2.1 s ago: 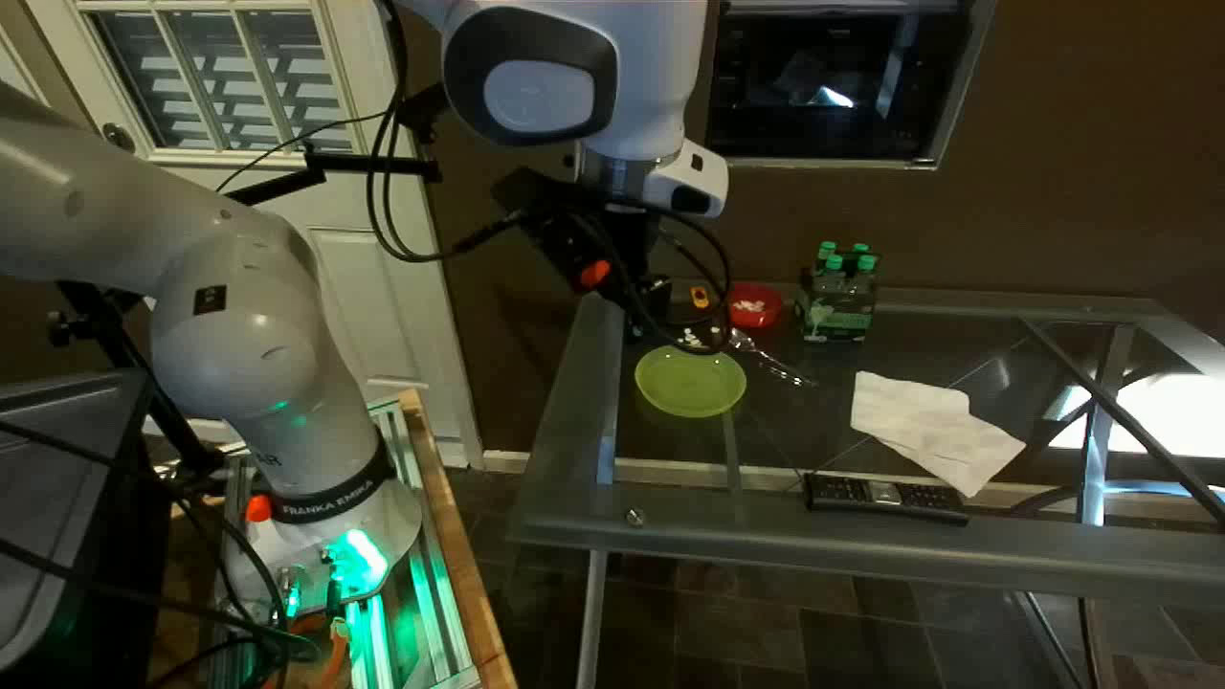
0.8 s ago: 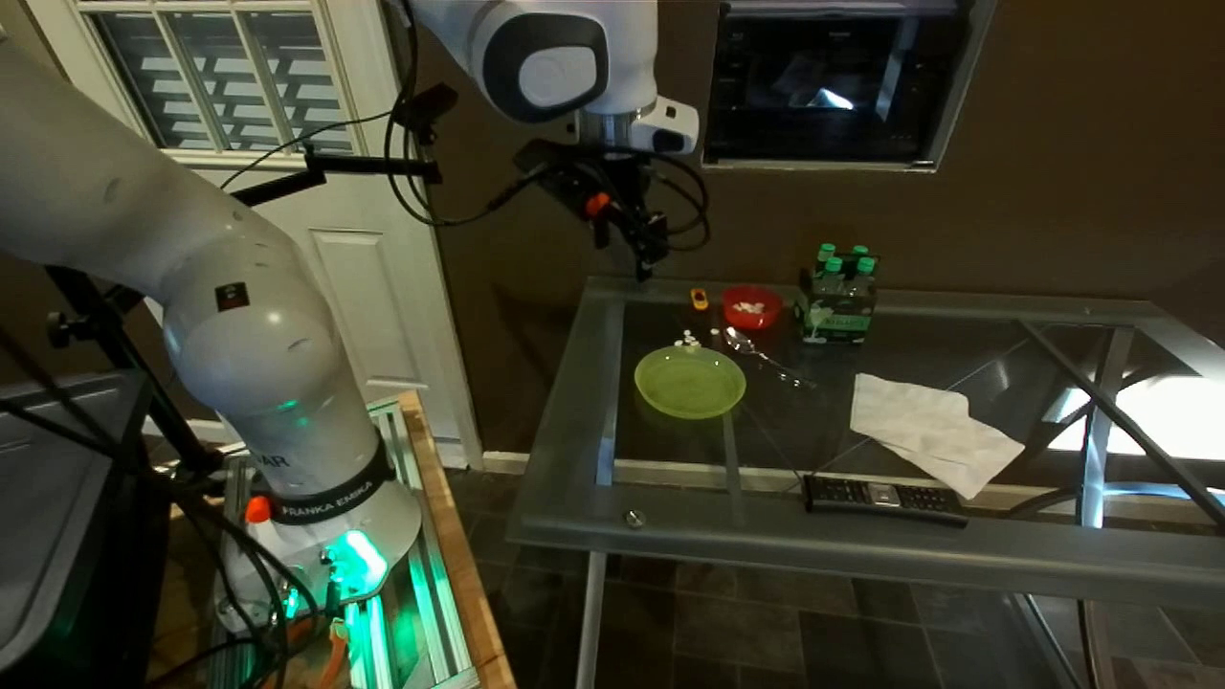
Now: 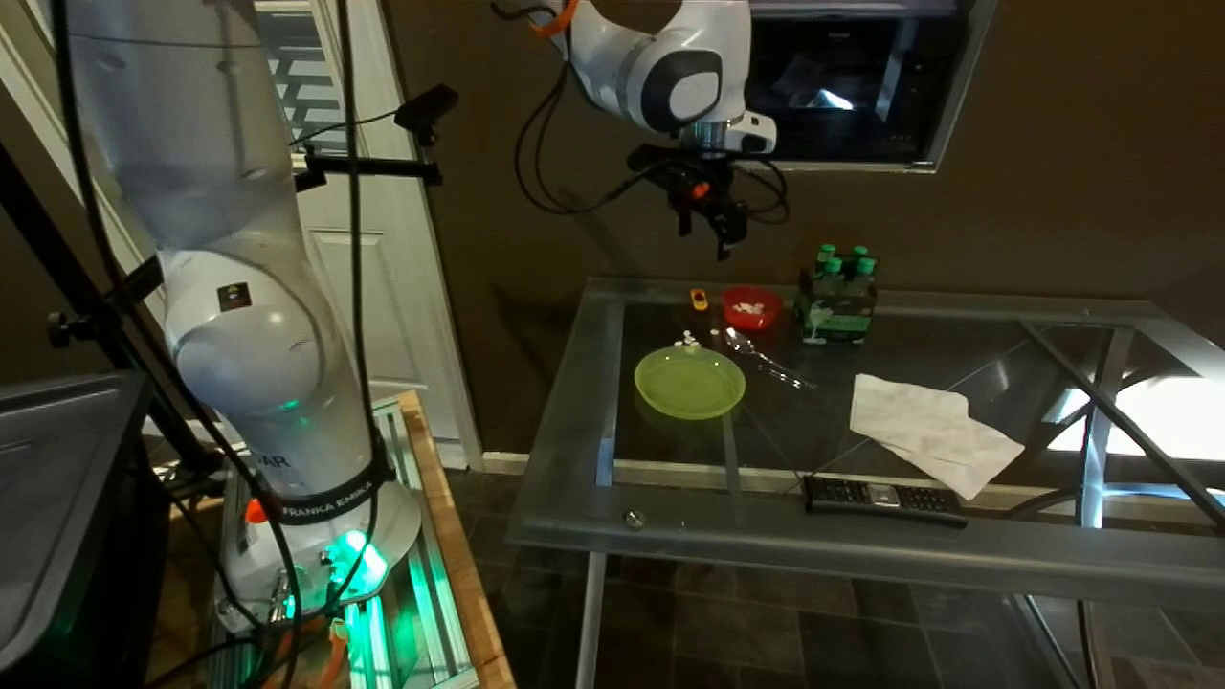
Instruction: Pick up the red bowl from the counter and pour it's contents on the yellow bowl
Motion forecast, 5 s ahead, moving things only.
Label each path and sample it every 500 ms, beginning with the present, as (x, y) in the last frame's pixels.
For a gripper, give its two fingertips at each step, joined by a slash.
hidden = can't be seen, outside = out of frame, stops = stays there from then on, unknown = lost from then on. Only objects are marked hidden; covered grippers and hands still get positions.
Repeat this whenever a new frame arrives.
red bowl: (752, 306) (752, 306) (752, 306) (753, 308) (754, 310) (753, 303) (728, 309) (696, 326) (666, 323) stops
pile of small white pieces: (748, 306) (748, 306) (748, 306) (749, 307) (750, 308) (750, 302) (726, 308) (694, 328) (663, 327) stops
gripper: (724, 256)/(688, 234) (727, 266)/(696, 246) (740, 281)/(709, 265) (741, 293)/(714, 280) (738, 301)/(726, 295) (736, 293)/(734, 292) (721, 289)/(720, 289) (689, 313)/(688, 312) (655, 308)/(654, 307) (636, 289)/(635, 287) (657, 291)/(657, 289)

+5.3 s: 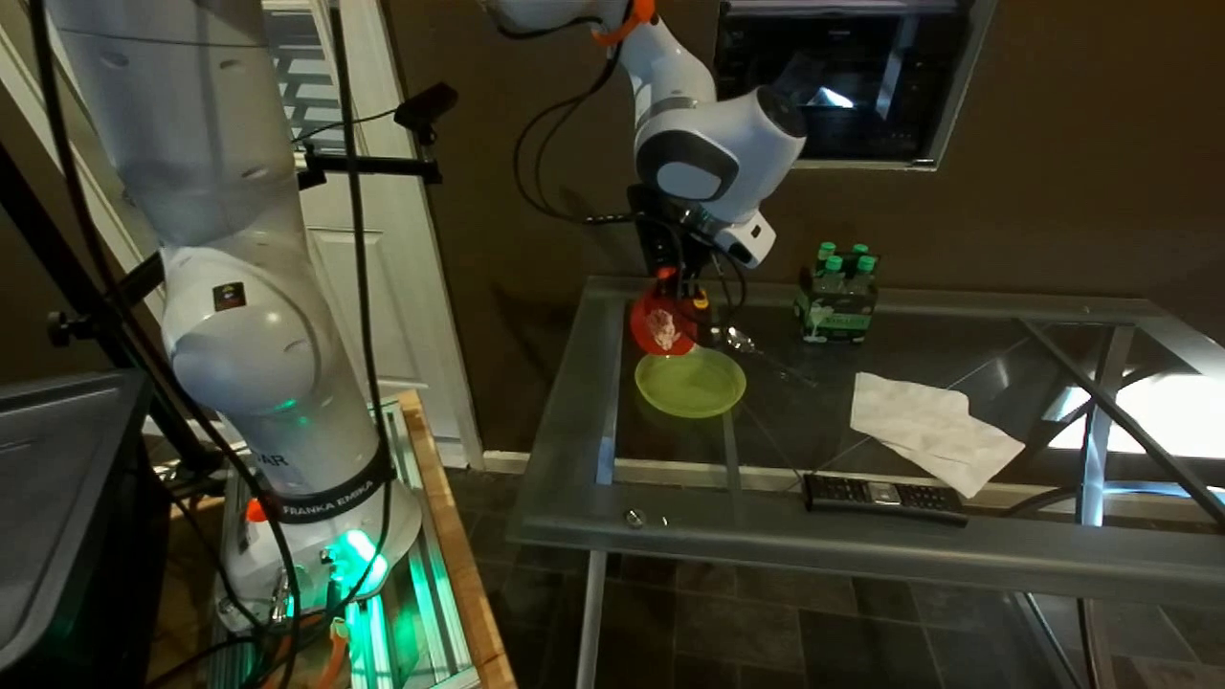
red bowl: (662, 322) (665, 319) (668, 316) (670, 314) (671, 314) (677, 315) (692, 300) (696, 296) (695, 286) (702, 310) (732, 335)
pile of small white pieces: (662, 327) (666, 327) (670, 326) (674, 326) (673, 343) (678, 373) stops
gripper: (660, 297)/(659, 295) (671, 304)/(671, 302) (676, 294)/(676, 292) (683, 289)/(684, 287) (683, 292)/(684, 290) (693, 293)/(695, 291) (718, 273)/(719, 271) (714, 285)/(715, 283) (704, 254)/(704, 252) (703, 281)/(703, 279) (718, 315)/(717, 314)

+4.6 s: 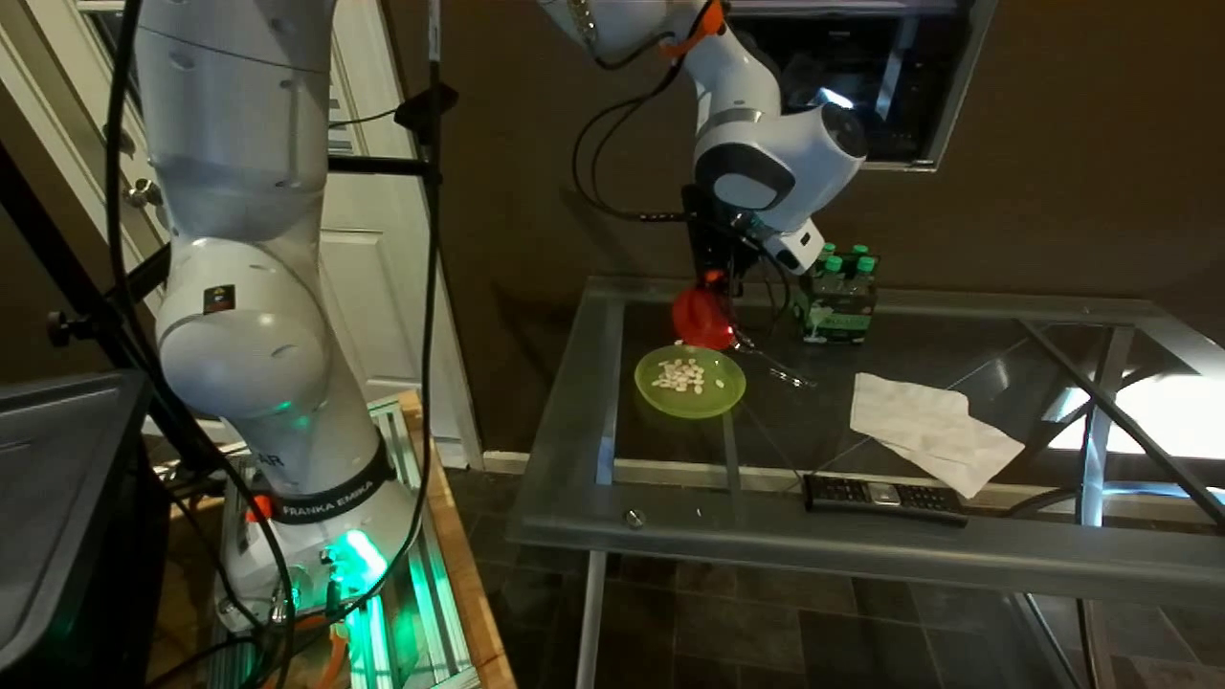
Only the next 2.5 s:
red bowl: (704, 318) (739, 339) (765, 343) (786, 362) (805, 392) (810, 400)
gripper: (703, 291)/(702, 289) (724, 318)/(723, 316) (747, 323)/(745, 322) (779, 348)/(778, 347) (789, 383)/(781, 379) (832, 336)/(799, 330)

